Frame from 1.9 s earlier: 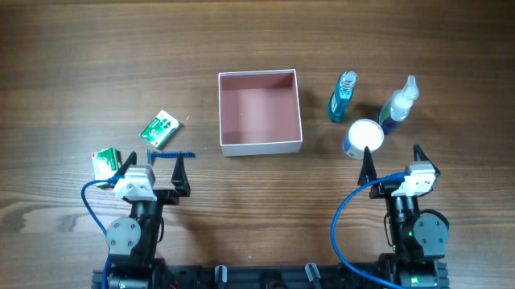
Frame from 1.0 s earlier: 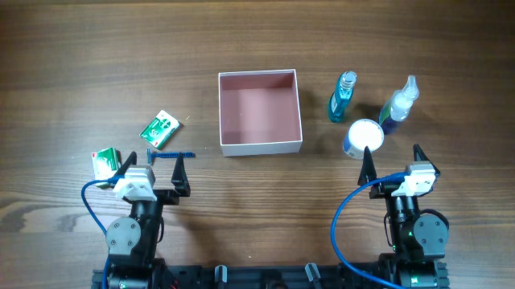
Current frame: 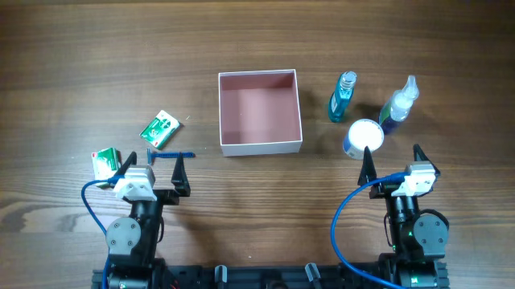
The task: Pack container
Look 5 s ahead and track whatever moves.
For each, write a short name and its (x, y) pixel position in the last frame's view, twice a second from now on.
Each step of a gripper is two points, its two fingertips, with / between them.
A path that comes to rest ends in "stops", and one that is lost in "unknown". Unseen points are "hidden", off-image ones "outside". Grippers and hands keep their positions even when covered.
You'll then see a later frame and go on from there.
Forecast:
robot's left gripper: (136, 153)/(179, 154) (136, 153)/(179, 154) (135, 152)/(178, 153) (138, 153)/(180, 154) (130, 139)/(173, 135) (142, 122)/(184, 115) stops
robot's right gripper: (368, 148)/(413, 146) (368, 148)/(413, 146) (368, 148)/(413, 146) (363, 149)/(404, 147) (361, 109)/(404, 107) (352, 82)/(394, 80) (328, 96)/(368, 94) (325, 85)/(362, 88) (333, 86)/(355, 89) (337, 87)/(352, 89) (338, 87)/(352, 89)

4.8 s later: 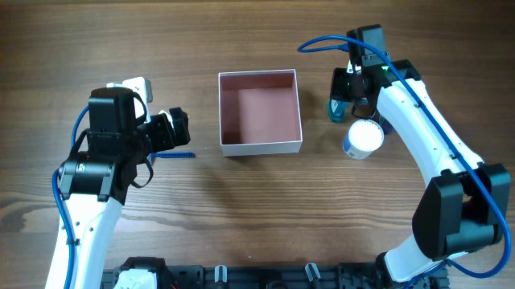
teal mouthwash bottle: (341, 98) (343, 90) (311, 77) (263, 76) (248, 97) stops
robot's right gripper: (338, 87)/(352, 89) (338, 87)/(352, 88) (317, 47)/(334, 47) (246, 85)/(261, 84) (242, 90)/(256, 89) (242, 86)/(265, 85) (238, 88)/(271, 86) (308, 59)/(356, 66) (420, 74)/(465, 99) (387, 102)/(427, 117) (383, 93)/(422, 107)

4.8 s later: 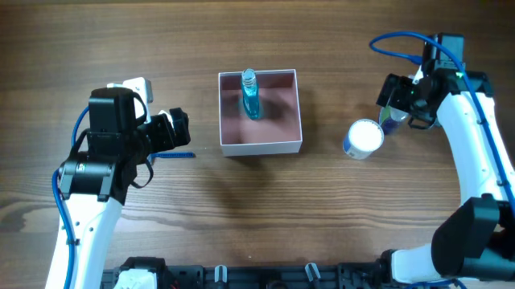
clear pump bottle with blue liquid: (398, 107) (398, 107) (398, 107) (398, 107) (399, 108) (400, 108) (400, 108) (400, 107) (398, 98) (393, 91) (381, 89)
robot's right gripper: (384, 96)/(423, 110) (382, 94)/(420, 108) (389, 95)/(426, 108) (394, 96)/(422, 106) (397, 97)/(419, 105) (399, 98)/(417, 104) (400, 98)/(415, 104) (401, 96)/(416, 102) (413, 82)/(418, 83) (417, 79)/(425, 81) (403, 76)/(412, 77)

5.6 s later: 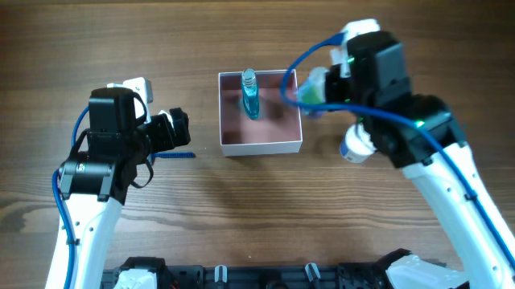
clear pump bottle with blue liquid: (319, 89) (278, 96) (278, 98) (278, 97) (275, 90) stops
round white tub with blue label: (360, 143) (360, 143) (360, 143) (360, 143) (360, 143) (360, 143) (360, 143) (360, 143) (359, 143) (357, 142) (356, 122)
robot's right gripper: (329, 69)/(340, 67) (290, 74)/(301, 72) (286, 75)/(296, 74) (282, 76)/(295, 75) (276, 75)/(300, 73) (308, 92)/(348, 97) (361, 111)/(400, 132) (347, 127)/(384, 145) (341, 137)/(376, 151) (343, 138)/(370, 149) (343, 132)/(371, 143)

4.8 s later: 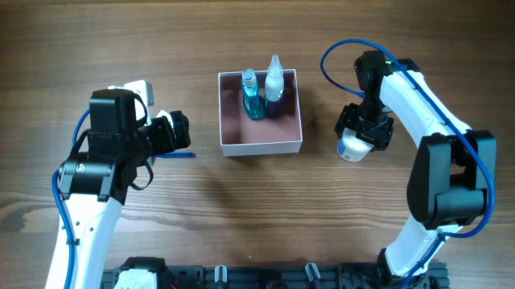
round white tub with blue label: (356, 142) (356, 92) (296, 102) (283, 114) (283, 121) (282, 127) stops
robot's left gripper: (145, 128)/(186, 121) (145, 128)/(186, 121) (145, 128)/(186, 121) (145, 128)/(186, 121) (145, 128)/(186, 121) (145, 129)/(186, 122) (145, 131)/(186, 123) (143, 135)/(185, 128) (133, 114)/(173, 117) (145, 120)/(179, 129) (147, 125)/(180, 134)
robot's right gripper: (343, 138)/(370, 149) (336, 86)/(368, 94) (272, 104)/(305, 100) (268, 119)/(298, 115) (269, 123)/(299, 119) (267, 124)/(301, 119) (269, 118)/(304, 114) (375, 69)/(420, 91) (389, 101)/(424, 130) (381, 111)/(416, 137) (381, 111)/(416, 137)

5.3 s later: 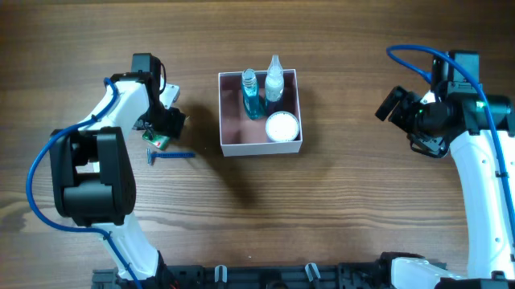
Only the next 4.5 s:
green and white soap box: (160, 132) (163, 132) (165, 121) (188, 107) (226, 115) (241, 124) (243, 128) stops
robot's left gripper: (152, 127)/(177, 134) (157, 129)/(172, 133) (160, 128)/(175, 133) (185, 91)/(205, 91) (235, 116)/(253, 117) (233, 119)/(251, 120) (227, 119)/(256, 120) (210, 120)/(245, 121) (87, 141)/(125, 115) (79, 185)/(112, 159)

